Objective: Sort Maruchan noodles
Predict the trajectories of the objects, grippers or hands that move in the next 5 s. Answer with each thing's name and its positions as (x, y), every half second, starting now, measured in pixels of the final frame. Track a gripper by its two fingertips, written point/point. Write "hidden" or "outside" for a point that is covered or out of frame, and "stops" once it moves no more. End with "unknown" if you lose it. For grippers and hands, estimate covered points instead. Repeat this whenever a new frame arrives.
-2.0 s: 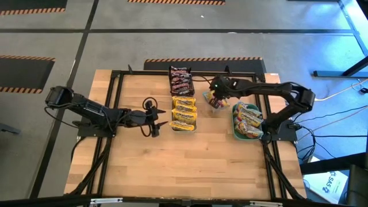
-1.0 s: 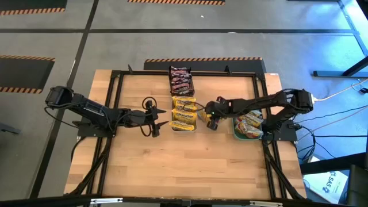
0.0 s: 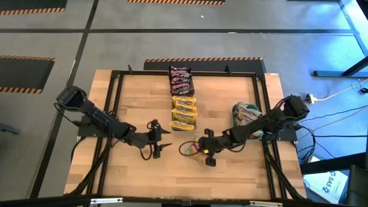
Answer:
colorful Maruchan noodle packet: (197, 152) (198, 151) (201, 152) (200, 156) (197, 160) stops
robot's left gripper: (171, 132)/(172, 142) (185, 146)/(185, 157) (197, 150)/(198, 161) (190, 146)/(191, 156) (178, 149)/(180, 159) (186, 151)/(186, 161) (190, 153)/(190, 163) stops
robot's right gripper: (198, 150)/(198, 150) (203, 149)/(204, 143) (205, 149)/(208, 138) (205, 154)/(207, 145) (206, 160)/(208, 152) (208, 156)/(212, 149) (208, 159)/(212, 151) (203, 165)/(207, 157) (199, 163)/(203, 157) (195, 161)/(199, 154) (196, 158)/(197, 155)

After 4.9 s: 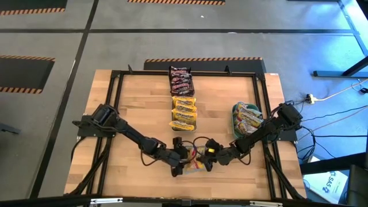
colorful Maruchan noodle packet: (197, 159) (199, 158) (205, 154) (218, 144) (229, 134) (243, 130) (246, 130) stops
robot's left gripper: (190, 152)/(191, 162) (188, 152)/(188, 163) (183, 155)/(183, 166) (181, 157)/(181, 168) (181, 156)/(180, 167) (182, 156)/(181, 167) (182, 155)/(181, 166) stops
robot's right gripper: (196, 158)/(198, 154) (196, 158)/(197, 156) (200, 157)/(201, 154) (217, 146)/(217, 144) (229, 134)/(230, 131) (242, 137)/(243, 135) (247, 136)/(248, 133) (251, 131)/(251, 128) (254, 130)/(254, 128) (248, 137)/(248, 134) (255, 138)/(254, 135)

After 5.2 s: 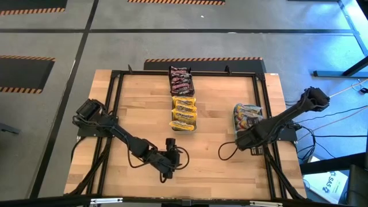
robot's left gripper: (183, 153)/(182, 164) (183, 153)/(182, 164) (180, 149)/(179, 160) (166, 139)/(166, 142) (162, 120)/(162, 120) (152, 110)/(152, 111) (148, 110)/(148, 111) (145, 104)/(145, 104) stops
robot's right gripper: (253, 140)/(253, 137) (245, 138)/(246, 134) (241, 140)/(242, 131) (225, 134)/(225, 129) (228, 121)/(228, 121) (237, 116)/(237, 115) (233, 119)/(233, 118) stops

